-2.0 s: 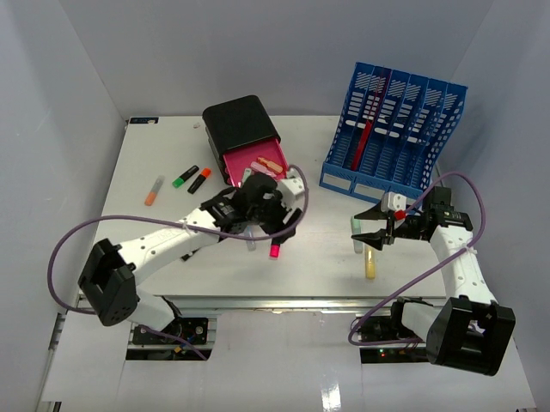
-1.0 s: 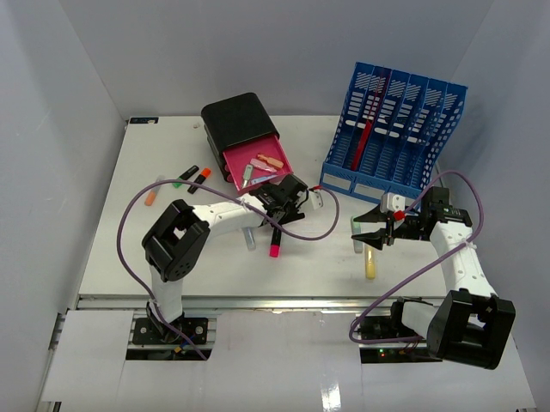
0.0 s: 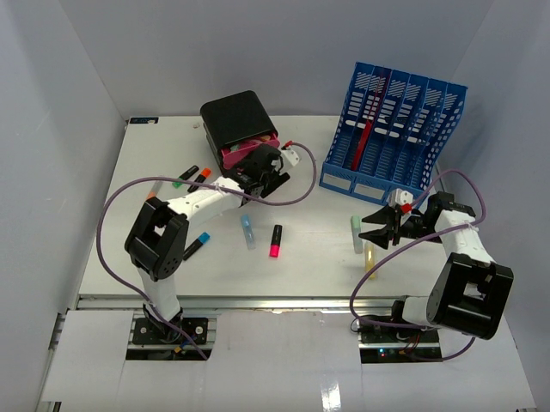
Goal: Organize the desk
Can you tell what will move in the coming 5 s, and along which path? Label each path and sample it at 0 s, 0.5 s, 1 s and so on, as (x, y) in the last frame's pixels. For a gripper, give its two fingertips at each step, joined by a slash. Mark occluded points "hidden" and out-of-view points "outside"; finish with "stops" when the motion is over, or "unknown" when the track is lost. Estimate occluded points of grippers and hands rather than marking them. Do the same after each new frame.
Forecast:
pink drawer with black knob: (246, 141) (242, 131) stops
robot's left gripper: (249, 163)/(264, 182) (248, 148)/(269, 165) (247, 149)/(270, 164) (240, 147)/(262, 161) (237, 154)/(263, 159) (240, 174)/(257, 169) (244, 166)/(260, 160) (246, 162)/(255, 159) (247, 162)/(255, 159) (255, 177)/(258, 176) (249, 188)/(265, 183)

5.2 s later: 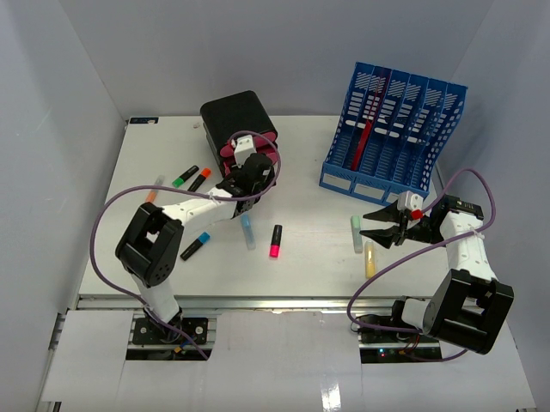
pink drawer with black knob: (245, 149) (245, 149) (245, 149) (244, 148) (244, 148) (244, 148) (246, 155) (250, 164) stops
robot's left gripper: (249, 178)/(267, 173) (246, 172)/(262, 168) (252, 170)/(257, 168) (248, 181)/(262, 177) (246, 163)/(262, 158) (246, 167)/(259, 163) (249, 172)/(258, 169) (252, 190)/(261, 187) (250, 194)/(275, 189) (243, 201)/(267, 202) (217, 218)/(241, 219)
robot's right gripper: (359, 230)/(363, 216) (359, 230)/(363, 215) (360, 230)/(363, 215) (360, 230)/(363, 215) (361, 230)/(364, 215) (361, 230)/(365, 215) (361, 230)/(365, 215) (361, 230)/(365, 215) (361, 232)/(366, 214) (359, 250)/(364, 231) (346, 236)/(359, 224)

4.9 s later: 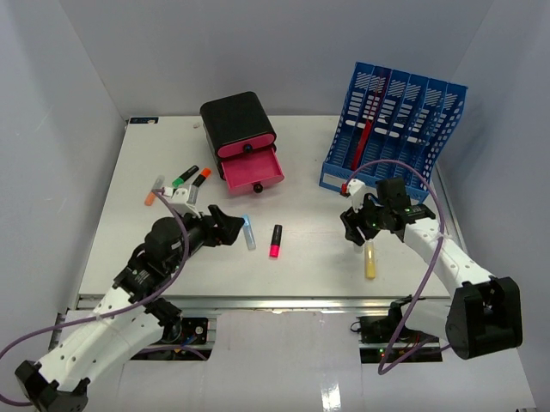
pastel green highlighter: (357, 234) (357, 234) (356, 234) (338, 223) (287, 187) hidden (256, 180) stops
pastel orange highlighter: (154, 191) (154, 191) (154, 191) (154, 191) (154, 191) (154, 191) (154, 191) hidden (153, 191) (150, 191) (167, 185)
robot's left gripper: (219, 217)/(243, 219) (203, 220)/(227, 223) (203, 221)/(228, 224) (202, 221)/(227, 223) (200, 223)/(225, 224) (199, 224)/(225, 224) (198, 222)/(225, 220) (168, 185)/(192, 176) (145, 182)/(170, 178) (138, 190)/(158, 187) (144, 189)/(150, 188)
robot's right gripper: (346, 237)/(358, 225) (349, 231)/(365, 223) (348, 231)/(356, 227) (324, 232)/(327, 227) (260, 174)/(259, 166) (249, 167)/(248, 159) (254, 170)/(256, 150) (322, 220)/(326, 199) (330, 226)/(331, 205) (333, 225)/(334, 204) (336, 224)/(338, 204)

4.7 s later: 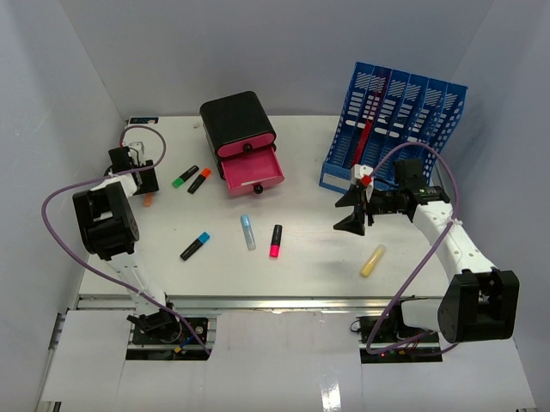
pastel orange highlighter: (150, 191) (178, 181) (206, 172) hidden hidden hidden (252, 177) stops
pastel yellow highlighter: (372, 261) (372, 261) (372, 261) (372, 261) (372, 261) (372, 261) (372, 261) (372, 260) (370, 257) (368, 253) (367, 251)
robot's left gripper: (140, 190)/(156, 187) (144, 189)/(151, 187) (176, 175)/(179, 170) (242, 146)/(248, 148) (250, 145)/(255, 150) (249, 159)/(253, 165) (247, 149)/(258, 164) (233, 145)/(257, 164) (207, 205)/(233, 218) (203, 207)/(229, 219) (200, 206)/(227, 217)
robot's right gripper: (333, 226)/(335, 205) (337, 223)/(339, 203) (337, 223)/(340, 203) (337, 223)/(340, 204) (339, 223)/(342, 204) (339, 223)/(342, 205) (339, 224)/(343, 206) (363, 257)/(355, 228) (385, 281)/(370, 258) (376, 271)/(364, 255) (363, 255)/(359, 249)

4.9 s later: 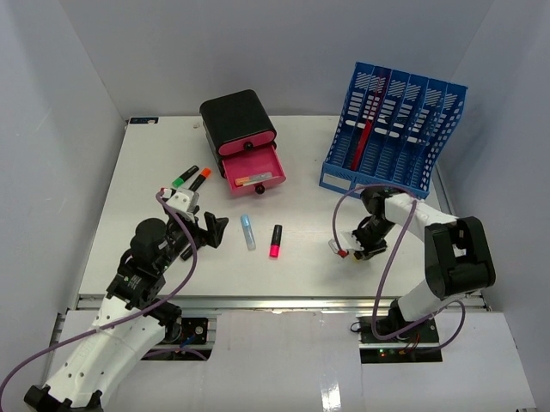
pastel yellow highlighter: (367, 251) hidden hidden (253, 173) (253, 173) (253, 173) (253, 173) (253, 173) (253, 173) hidden hidden
robot's left gripper: (200, 206)/(227, 217) (200, 207)/(227, 218) (200, 207)/(227, 218) (218, 215)/(241, 222) (242, 244)/(263, 239) (246, 237)/(266, 232) (240, 234)/(254, 231) (242, 237)/(249, 235) (256, 225)/(263, 227) (249, 171)/(253, 177) (251, 154)/(255, 163)
robot's right gripper: (365, 258)/(361, 252) (281, 180)/(280, 173) (245, 172)/(245, 164) (249, 176)/(252, 154) (324, 204)/(336, 184) (345, 209)/(356, 193) (347, 209)/(358, 193) stops

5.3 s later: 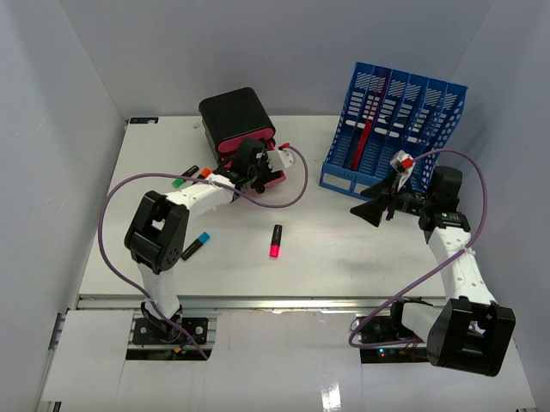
pink drawer with black knob: (253, 167) (253, 167) (253, 167) (253, 167) (249, 157) (242, 141) stops
pastel green highlighter: hidden (259, 180) (259, 180) (259, 180) (254, 167) hidden hidden hidden hidden hidden hidden
pastel orange highlighter: hidden (253, 178) (253, 178) (253, 178) (250, 164) hidden hidden hidden hidden hidden hidden
pastel yellow highlighter: hidden (253, 172) (253, 172) (253, 172) (249, 159) hidden hidden hidden hidden hidden hidden
pastel blue highlighter: hidden (253, 165) (253, 165) (253, 165) (249, 153) hidden hidden hidden hidden hidden hidden
robot's left gripper: (249, 150)/(258, 171) (257, 142)/(266, 151) (275, 210)/(275, 210) (268, 198)/(270, 199) (264, 174)/(274, 187) (252, 161)/(265, 175) (256, 168)/(269, 177) (243, 170)/(257, 168) (244, 171)/(259, 169) (245, 164)/(260, 162) (244, 164)/(258, 162)

